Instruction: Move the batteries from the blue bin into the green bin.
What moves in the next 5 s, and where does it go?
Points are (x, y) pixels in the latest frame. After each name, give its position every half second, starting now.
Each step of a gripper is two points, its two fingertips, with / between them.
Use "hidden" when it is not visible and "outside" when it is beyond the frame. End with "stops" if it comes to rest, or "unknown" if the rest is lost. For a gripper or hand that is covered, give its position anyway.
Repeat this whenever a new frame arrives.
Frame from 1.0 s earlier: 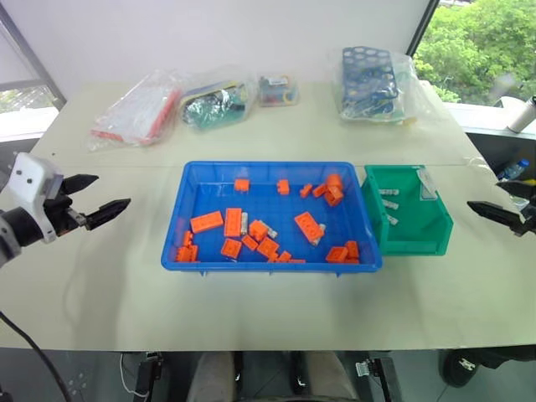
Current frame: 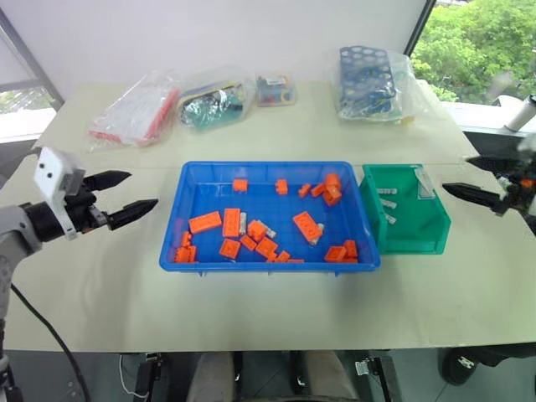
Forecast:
gray battery: (244, 223) (244, 223) (244, 221) (244, 220) (244, 218) hidden hidden hidden hidden hidden (391, 198)
gray battery: (268, 229) (268, 229) hidden hidden hidden (279, 217) (278, 217) (276, 217) (277, 213) (316, 209) (398, 208)
small orange brick: (258, 230) (258, 230) (261, 229) (264, 227) (268, 225) stops
left gripper: (159, 199)/(132, 174) (187, 229)/(171, 192) (190, 231)/(175, 194) (193, 230)/(179, 192) (197, 229)/(183, 190) (210, 228)/(197, 189) (219, 227)/(206, 189) (228, 225)/(215, 188) (231, 227)/(219, 189) (234, 231)/(224, 192) (238, 237)/(228, 197)
right gripper: (441, 186)/(466, 160) (271, 194)/(277, 155) (247, 217)/(251, 183) (244, 223)/(250, 195) (241, 229)/(249, 208) (258, 219)/(268, 195) (268, 220)/(281, 195) (279, 222)/(293, 194) (279, 218)/(286, 204) (317, 208)/(325, 199) (385, 198)/(401, 187)

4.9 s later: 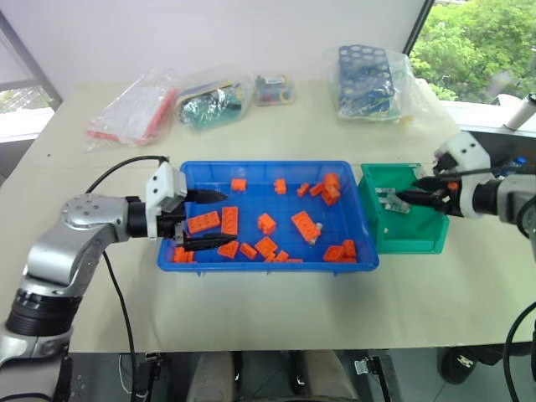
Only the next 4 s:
gray battery: (318, 234) hidden hidden hidden (320, 234) (318, 232) (320, 233) (323, 227) (407, 233)
long orange brick: (309, 227) (309, 227) (309, 227) (300, 224) (266, 212) (258, 209) stops
small orange brick: (269, 224) (269, 224) (269, 224) (269, 224) (277, 224) stops
left gripper: (238, 237)/(229, 197) (238, 237)/(228, 197) (238, 237)/(226, 198) (237, 230)/(226, 192) (240, 226)/(229, 187) (240, 223)/(231, 185) (241, 224)/(231, 185) (241, 223)/(230, 184) (233, 212)/(222, 176)
right gripper: (394, 194)/(411, 183) (346, 215)/(361, 201) (298, 236)/(311, 219) (292, 234)/(300, 218) (266, 219)/(274, 203) (292, 237)/(309, 214) (307, 248)/(326, 219) (309, 240)/(327, 217) (393, 194)/(424, 178)

